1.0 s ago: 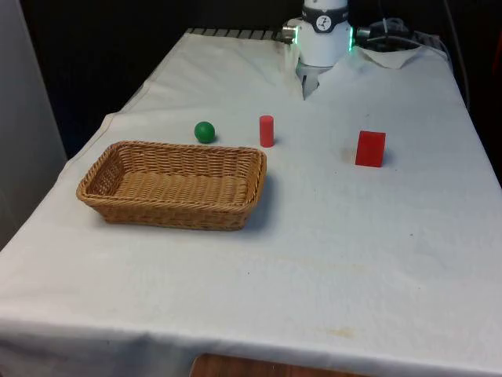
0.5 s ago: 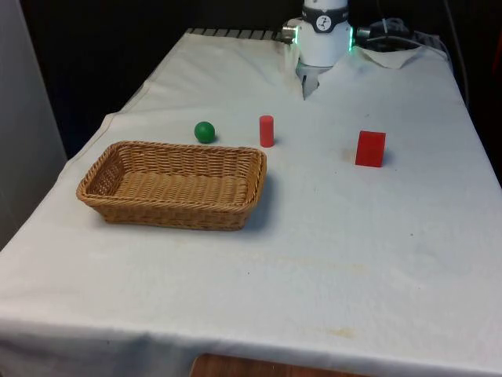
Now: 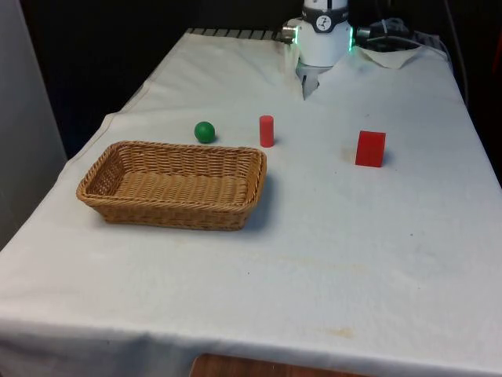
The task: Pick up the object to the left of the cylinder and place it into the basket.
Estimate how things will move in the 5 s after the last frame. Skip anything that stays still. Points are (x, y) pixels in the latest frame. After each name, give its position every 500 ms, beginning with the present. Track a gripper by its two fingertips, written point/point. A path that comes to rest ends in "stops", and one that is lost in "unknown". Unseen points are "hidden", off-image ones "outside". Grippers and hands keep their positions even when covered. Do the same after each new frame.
red cube: (370, 148) (370, 148) (370, 148) (370, 148) (370, 148) (370, 148) (370, 148) (369, 148) (367, 148) (364, 148) (353, 136)
black two-finger gripper: outside (358, 16)/(420, 13) (355, 49)/(412, 48) (351, 77)/(407, 77) (349, 97)/(403, 99) (346, 113)/(398, 117) (344, 126)/(395, 131) (344, 137)/(390, 143) (346, 145)/(384, 150) (348, 153)/(378, 158) (337, 141)/(367, 146)

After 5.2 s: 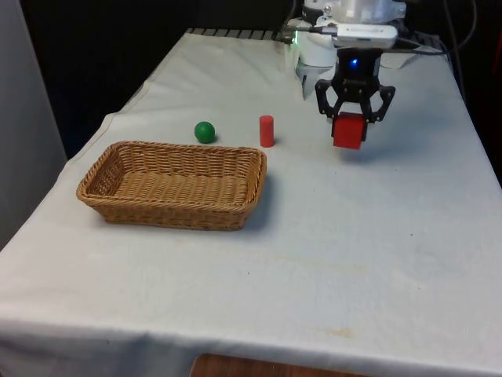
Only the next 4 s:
red cube: (349, 130) (330, 120) (310, 116) (287, 117) (264, 121) (235, 133) (207, 147) (191, 162) (180, 176)
black two-finger gripper: (333, 136)/(363, 141) (315, 126)/(346, 131) (293, 121)/(325, 126) (271, 122)/(303, 129) (249, 126)/(281, 134) (219, 137)/(252, 146) (192, 150)/(224, 161) (174, 162)/(207, 172) (163, 172)/(196, 181)

